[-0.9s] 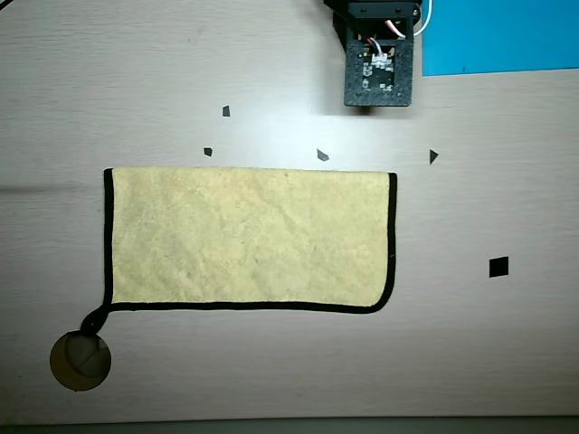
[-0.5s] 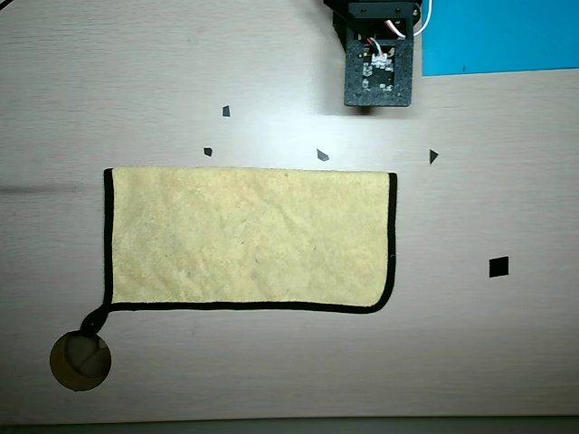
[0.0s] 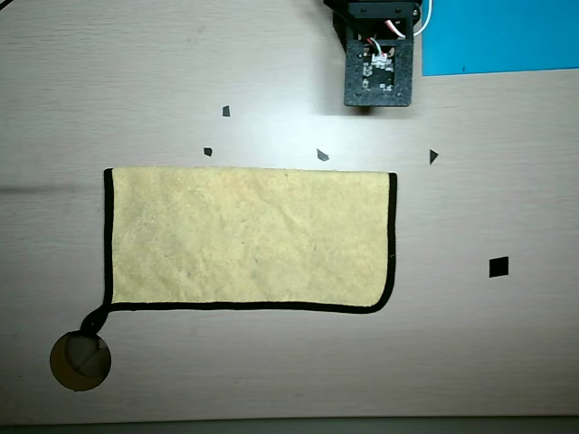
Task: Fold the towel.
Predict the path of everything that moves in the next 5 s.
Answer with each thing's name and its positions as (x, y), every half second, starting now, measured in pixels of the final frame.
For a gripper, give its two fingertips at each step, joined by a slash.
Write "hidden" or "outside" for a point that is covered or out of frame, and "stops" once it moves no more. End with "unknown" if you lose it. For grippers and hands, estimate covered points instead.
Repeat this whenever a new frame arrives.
gripper: (354, 53)/(354, 53) (354, 53)/(354, 53) (354, 53)/(354, 53) (347, 55)/(347, 55) (275, 96)/(278, 109) (195, 145)/(183, 162) (171, 160)/(158, 178) (155, 173)/(142, 195) (156, 194)/(148, 212) (156, 189)/(156, 189) (134, 206)/(134, 207)

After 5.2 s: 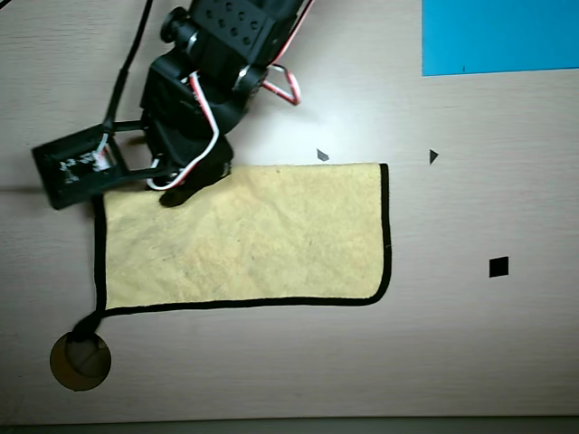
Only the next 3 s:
yellow towel with black trim: (244, 238) (271, 240) (291, 240) (307, 239) (322, 238) (328, 233) (331, 230)
gripper: (154, 204)/(154, 204) (198, 224)/(198, 224) (250, 241)/(250, 241) (307, 226)/(307, 226) (327, 216)/(327, 216) (340, 202)/(340, 202) (356, 197)/(359, 197)

